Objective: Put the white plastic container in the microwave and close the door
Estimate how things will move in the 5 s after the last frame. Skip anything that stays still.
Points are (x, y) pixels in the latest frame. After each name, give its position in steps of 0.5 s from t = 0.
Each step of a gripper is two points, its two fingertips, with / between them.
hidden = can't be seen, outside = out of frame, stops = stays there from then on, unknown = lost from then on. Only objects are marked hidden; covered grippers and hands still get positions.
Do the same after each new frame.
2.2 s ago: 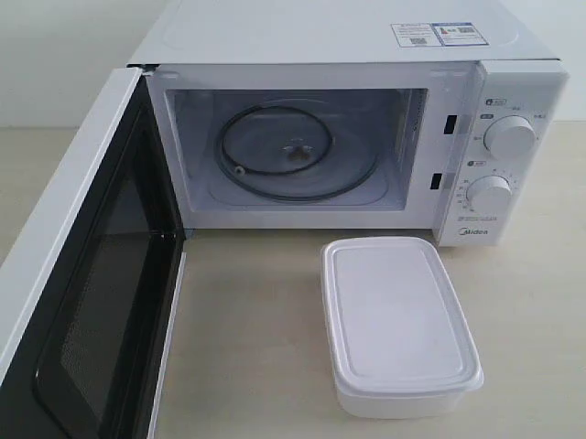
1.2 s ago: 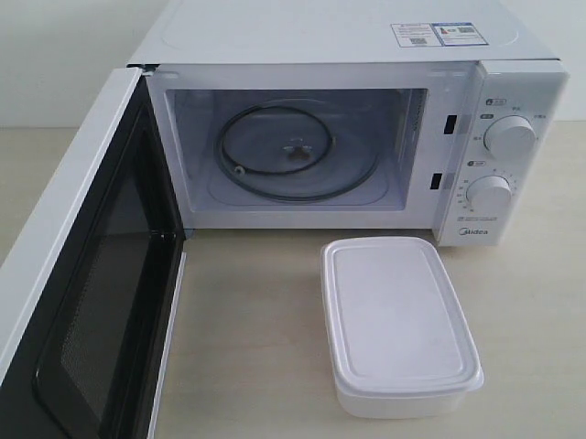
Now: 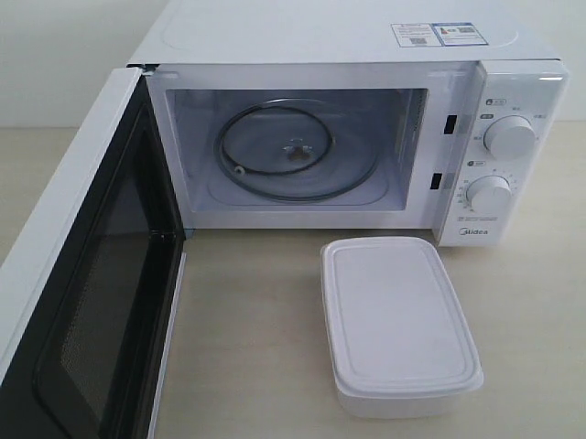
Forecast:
white plastic container: (399, 325) (399, 325) (399, 325) (399, 325) (399, 325) (399, 325) (399, 325) (399, 325) (399, 325) (399, 325) (380, 326)
robot's right gripper: outside outside outside outside outside outside (540, 231)/(540, 231) (499, 281)/(499, 281) (480, 290)/(480, 290) (458, 286)/(458, 286) (436, 292)/(436, 292)

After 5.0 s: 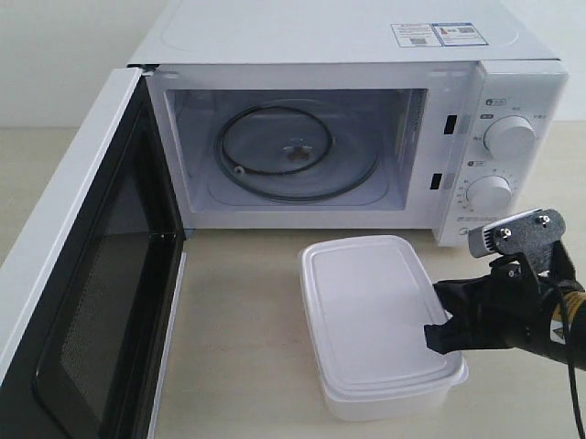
white plastic container: (380, 326) (357, 333) (314, 344) (314, 344) (314, 344) (314, 344) (314, 344) (314, 344) (307, 346) stops
robot's right gripper: (436, 292)/(436, 292) (422, 299)/(422, 299) (388, 324)/(388, 324) (418, 295)/(418, 295) (414, 329)/(414, 329) (383, 325)/(383, 325) (384, 330)/(402, 337) (358, 321)/(381, 334) (351, 341)/(373, 357) (344, 315)/(365, 330) (345, 317)/(362, 329)

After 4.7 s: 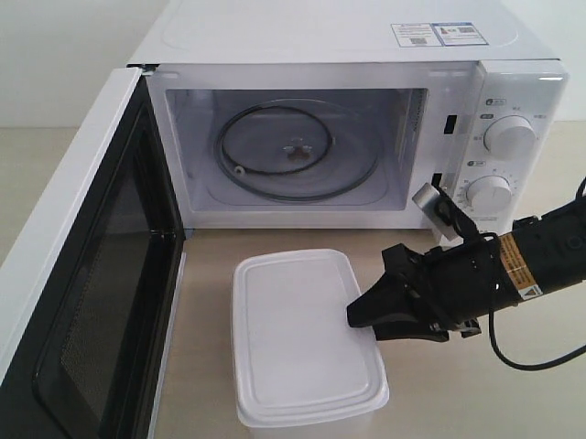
white plastic container: (307, 344) (303, 346) (303, 348) (301, 310) (290, 265) (277, 224) (286, 188) (309, 156) (308, 147) (298, 157) (309, 139)
robot's right gripper: (344, 315)/(365, 330) (351, 322)/(356, 325) (351, 323)/(356, 326) (352, 287)/(358, 290) (352, 263)/(356, 267) (333, 233)/(336, 239) (344, 215)/(348, 221) (340, 174)/(343, 182) (335, 153)/(337, 161) (310, 166)/(312, 174) (326, 149)/(328, 156)

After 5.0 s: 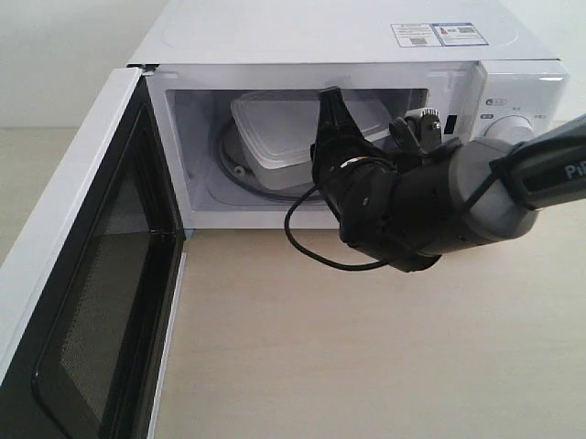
robot's right gripper: (325, 147)/(327, 155) (311, 137)/(315, 156) (308, 129)/(316, 165) (285, 157)/(295, 183) (279, 213)/(279, 213) (301, 184)/(302, 184) (307, 183)/(307, 183) (278, 171)/(278, 171) (269, 171)/(270, 171) (261, 201)/(262, 201) (397, 237)/(397, 237)

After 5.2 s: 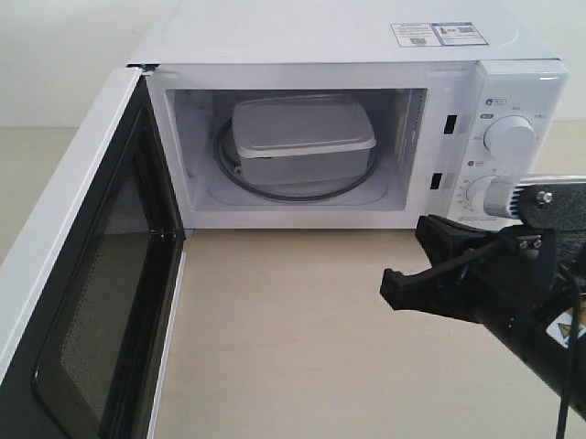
white microwave door with dark window: (92, 279) (92, 279) (92, 279) (92, 279) (92, 279) (92, 279) (92, 279) (92, 279) (92, 279) (92, 279) (129, 279)
robot's left gripper: outside outside outside outside outside outside outside outside outside outside (35, 226)/(39, 225)
robot's right gripper: (423, 222)/(423, 222) (425, 219)/(425, 219) (423, 224)/(423, 224) (429, 206)/(430, 206) (430, 206)/(430, 206) (448, 203)/(448, 203) (510, 195)/(510, 195) (506, 243)/(507, 242) (506, 243)/(506, 243) (571, 222)/(571, 222) (574, 221)/(574, 220)

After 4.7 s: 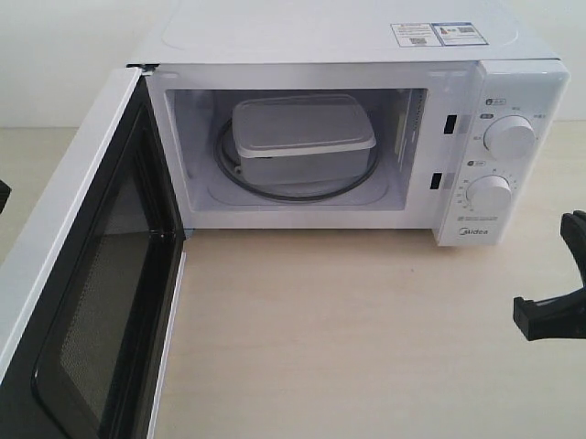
white microwave door with dark window: (92, 279) (154, 279) (226, 269) (287, 238) (303, 204) (304, 175) (305, 164) stops
robot's left gripper: (2, 207)/(6, 207) (60, 218)/(63, 217) (149, 214)/(153, 214) (199, 170)/(201, 170) (204, 151)/(207, 151) (191, 122)/(195, 122) (53, 87)/(57, 88) outside outside stops
robot's right gripper: (573, 220)/(574, 220) (576, 219)/(577, 218) (582, 154)/(583, 154) (550, 14)/(550, 14) (482, 47)/(482, 47) (389, 156)/(389, 156) (411, 126)/(412, 126) (406, 121)/(406, 121) (436, 119)/(436, 119) (428, 90)/(428, 90) (418, 103)/(419, 103)

